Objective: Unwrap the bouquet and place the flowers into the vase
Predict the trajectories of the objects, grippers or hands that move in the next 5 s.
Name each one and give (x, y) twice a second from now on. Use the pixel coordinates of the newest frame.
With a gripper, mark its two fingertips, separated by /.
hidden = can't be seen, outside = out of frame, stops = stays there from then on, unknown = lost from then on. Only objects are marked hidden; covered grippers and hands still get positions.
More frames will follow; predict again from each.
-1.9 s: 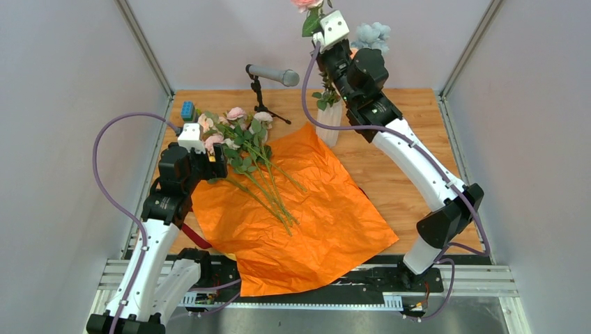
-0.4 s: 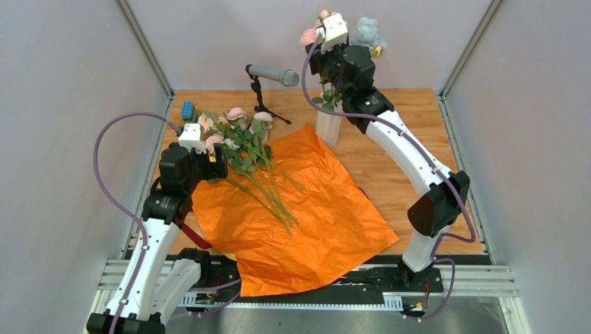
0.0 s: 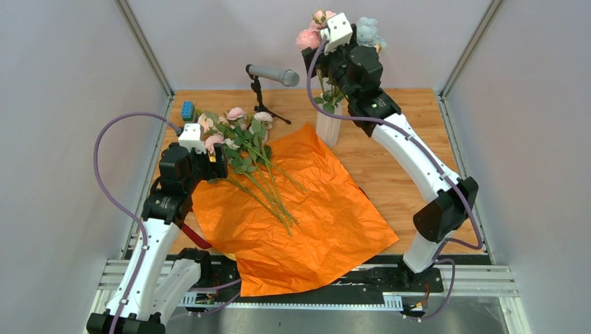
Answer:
pink rose stem: (318, 59) (315, 61) (313, 67) (307, 64) stops
peach rose stem: (243, 149) (243, 149) (243, 149) (243, 149) (243, 149) (243, 149) (243, 149) (238, 145) (219, 130) (197, 110) (200, 105)
robot's left gripper: (199, 157)/(227, 158) (197, 158)/(225, 158) (194, 158)/(222, 158) (192, 159)/(221, 159) (193, 160)/(221, 159) (193, 160)/(221, 160) (193, 160)/(221, 160) (192, 160)/(220, 159) (217, 156)/(239, 152) (235, 148)/(242, 145) (241, 149)/(241, 149)
robot's right gripper: (306, 51)/(334, 37) (307, 52)/(337, 31) (266, 123)/(284, 99) (256, 168)/(267, 155) (275, 172)/(284, 163) (275, 172)/(280, 167) (275, 172)/(276, 171) (274, 174)/(275, 173) (256, 162)/(257, 161) (245, 161)/(246, 160) (246, 163)/(248, 161)

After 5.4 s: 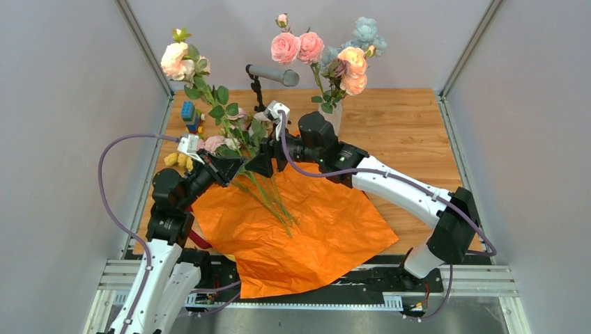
peach rose stem: (210, 98) (218, 97) (227, 97) (259, 66) (288, 34) (293, 29) (296, 32) (299, 34) (301, 41) (299, 54) (299, 65)
robot's left gripper: (245, 157)/(245, 157) (251, 168)/(251, 168) (246, 168)/(255, 176) (217, 155)/(241, 160) (197, 157)/(225, 159) stops
robot's right gripper: (246, 166)/(255, 155) (231, 154)/(238, 144) (235, 145)/(236, 143) (276, 91)/(277, 90) (304, 55)/(306, 54) (308, 45)/(310, 43) (314, 40)/(316, 39) (315, 47)/(317, 45) (312, 53)/(317, 50) (308, 58)/(323, 50) (304, 70)/(325, 57)

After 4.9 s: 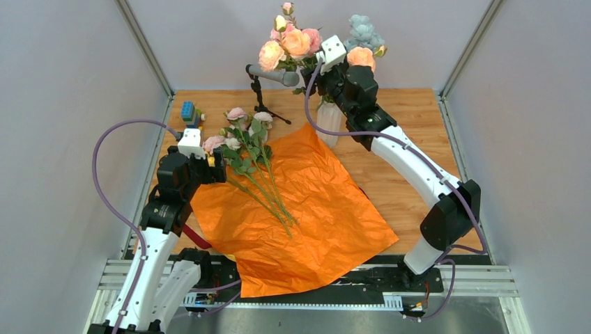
peach rose stem: (298, 65) (304, 66) (310, 68) (310, 72) (310, 76) stops
robot's right gripper: (304, 69)/(324, 57) (309, 64)/(319, 57) (318, 70)/(320, 69) (317, 74)/(323, 71) (315, 85)/(331, 74) (320, 106)/(339, 92) (283, 171)/(296, 158) (266, 192)/(278, 185) (263, 171)/(274, 166) (265, 170)/(276, 165) (263, 162)/(272, 157)

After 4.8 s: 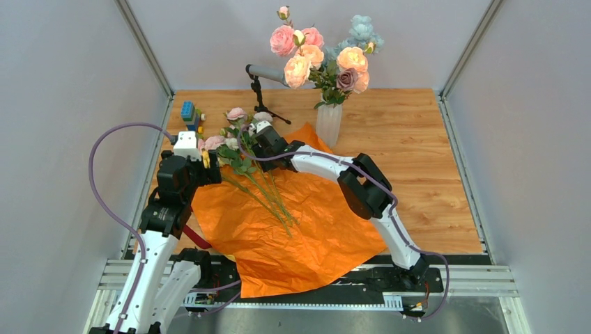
pale blush-white rose stem: (268, 161) (268, 161) (271, 160) (278, 157) (286, 155) (300, 145) (346, 87) (336, 64) (357, 43) (348, 45) (347, 47)
robot's right gripper: (265, 165)/(274, 160) (262, 161)/(270, 156) (267, 156)/(269, 156) (276, 152)/(277, 151) (285, 145)/(287, 144) (297, 155)/(298, 153) (338, 107)/(340, 106) (321, 73)/(323, 72) (341, 38)/(344, 37) (335, 38)/(337, 37) (335, 37)/(337, 36)

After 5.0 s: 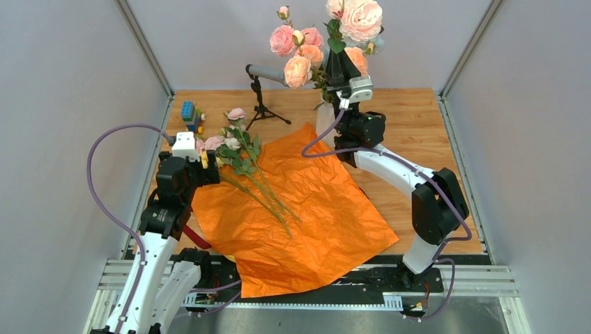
pale blush-white rose stem: (347, 47) (345, 55) (343, 64) (343, 70) (343, 76) (343, 81) (340, 84) (338, 86) stops
robot's right gripper: (335, 36)/(338, 36) (334, 43)/(337, 43) (333, 59)/(336, 58) (332, 68)/(334, 68) (334, 74)/(336, 73) (333, 79)/(335, 78) (331, 84)/(335, 84) (327, 88)/(336, 86) (322, 103)/(344, 97) (330, 121)/(357, 114) (324, 145)/(346, 140)

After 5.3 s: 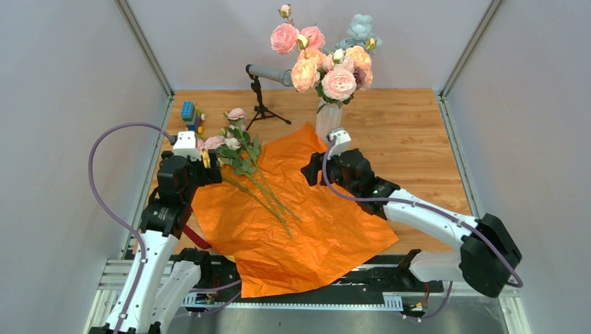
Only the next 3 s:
robot's left gripper: (189, 163)/(218, 162) (188, 149)/(217, 147) stops
robot's right gripper: (302, 169)/(318, 164) (267, 174)/(279, 169) (254, 164)/(264, 160) (250, 158)/(260, 154) (251, 151)/(259, 149) (254, 150)/(256, 149) (256, 144)/(257, 143)

